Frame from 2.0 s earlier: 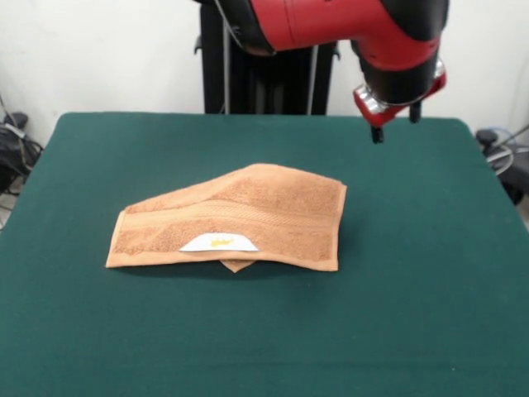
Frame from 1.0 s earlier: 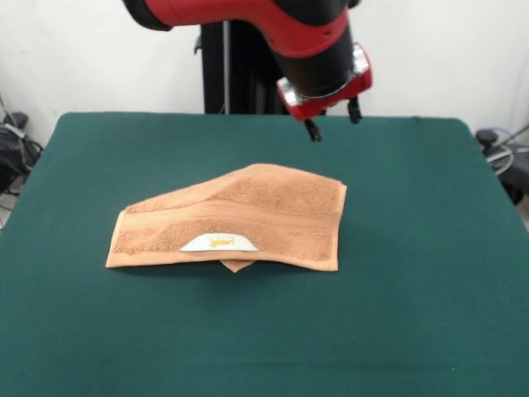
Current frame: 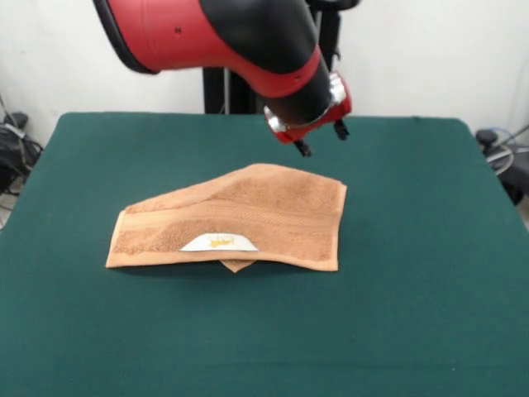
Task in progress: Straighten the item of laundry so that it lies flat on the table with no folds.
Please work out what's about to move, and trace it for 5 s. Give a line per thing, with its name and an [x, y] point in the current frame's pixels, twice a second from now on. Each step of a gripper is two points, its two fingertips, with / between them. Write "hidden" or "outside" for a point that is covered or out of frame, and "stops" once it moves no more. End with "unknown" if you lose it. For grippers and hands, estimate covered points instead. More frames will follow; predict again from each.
gripper: [342, 138]/[316, 151] [350, 153]/[325, 166] [354, 170]/[330, 183] [365, 192]/[340, 205] [372, 199]/[347, 213] [372, 201]/[347, 215] [376, 212]/[350, 227] [373, 227]/[346, 241] [363, 239]/[336, 253] [356, 251]/[329, 264] [352, 255]/[325, 268]

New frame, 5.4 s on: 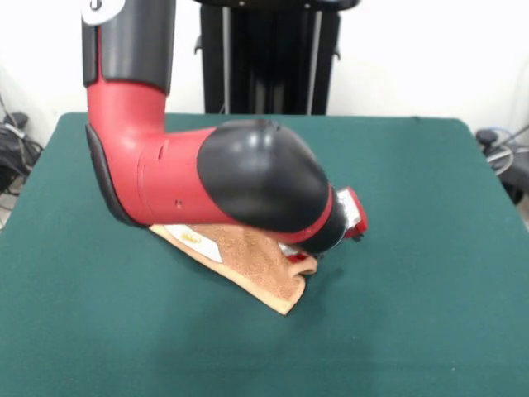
gripper: [354, 245]/[327, 259] [355, 230]/[327, 245] [365, 210]/[335, 227] [411, 156]/[379, 177] [404, 161]/[371, 182] [398, 176]/[365, 196] [397, 186]/[364, 206] [393, 197]/[360, 216] [373, 207]/[341, 225] [340, 225]/[308, 241] [321, 236]/[290, 251]

